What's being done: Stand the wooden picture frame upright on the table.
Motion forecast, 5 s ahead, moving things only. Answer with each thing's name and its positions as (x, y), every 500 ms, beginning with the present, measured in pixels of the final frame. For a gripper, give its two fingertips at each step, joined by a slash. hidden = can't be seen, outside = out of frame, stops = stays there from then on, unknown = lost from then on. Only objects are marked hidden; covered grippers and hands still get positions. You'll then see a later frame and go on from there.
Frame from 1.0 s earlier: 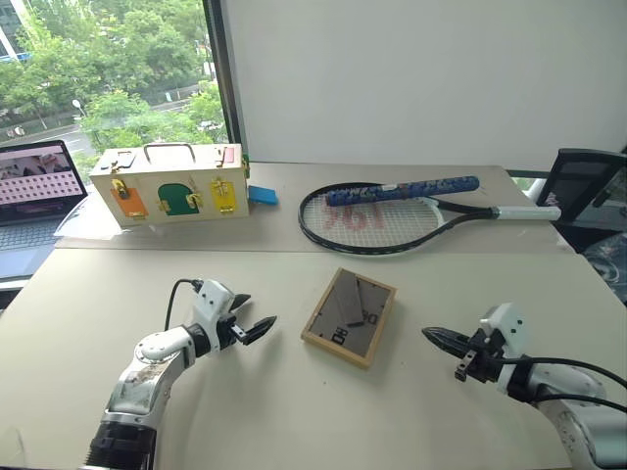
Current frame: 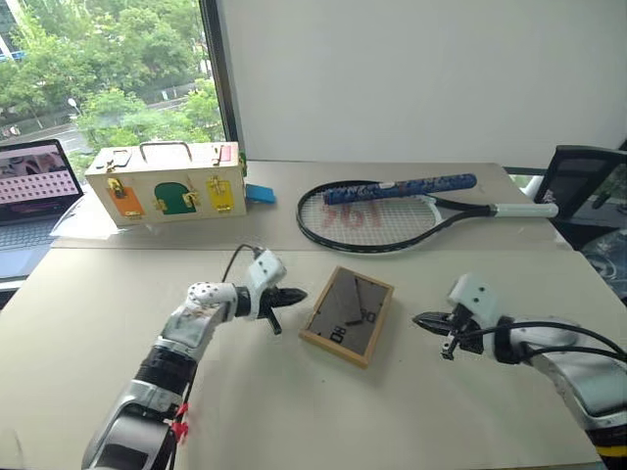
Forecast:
wooden picture frame: (349, 317) (339, 321) (319, 330) (319, 330) (319, 330) (319, 330) (319, 330) (320, 323) (322, 317) (327, 312) (339, 311)
left gripper: (308, 295)/(300, 291) (304, 321)/(299, 319) (283, 338)/(278, 336) (278, 333)/(273, 332) (247, 330)/(241, 329) (258, 324)/(253, 324) (291, 343)/(284, 345) (320, 341)/(311, 348) (329, 340)/(319, 347) (332, 339)/(323, 345) (343, 343)/(333, 348)
right gripper: (411, 319)/(416, 320) (373, 313)/(377, 314) (352, 326)/(354, 329) (359, 334)/(362, 337) (381, 327)/(385, 328) (378, 326)/(383, 325) (371, 342)/(376, 342) (354, 352)/(357, 350) (348, 337)/(355, 329) (347, 311)/(360, 295) (339, 292)/(353, 272)

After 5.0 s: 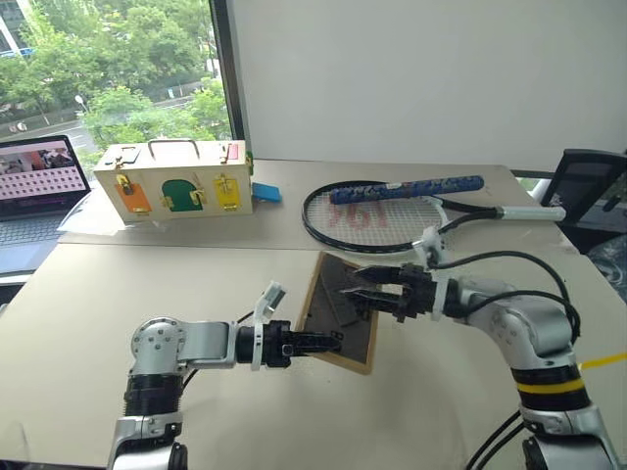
wooden picture frame: (339, 311) (340, 307) (337, 296) (333, 290) (342, 294) (342, 282) (344, 261) (341, 234) (332, 263) (332, 270) (333, 273)
left gripper: (343, 343)/(333, 348) (343, 340)/(333, 345) (340, 329)/(330, 335) (333, 318)/(324, 326) (341, 324)/(331, 331) (327, 307)/(316, 311) (271, 272)/(254, 264) (264, 302)/(241, 285) (268, 300)/(245, 286) (275, 274)/(255, 266) (269, 283)/(245, 271)
right gripper: (339, 292)/(353, 272) (338, 313)/(349, 283) (368, 302)/(377, 262) (397, 276)/(406, 238) (377, 278)/(371, 254) (379, 265)/(376, 249) (376, 263)/(377, 246) (349, 279)/(357, 269) (340, 306)/(347, 296) (339, 314)/(346, 305) (353, 320)/(362, 308)

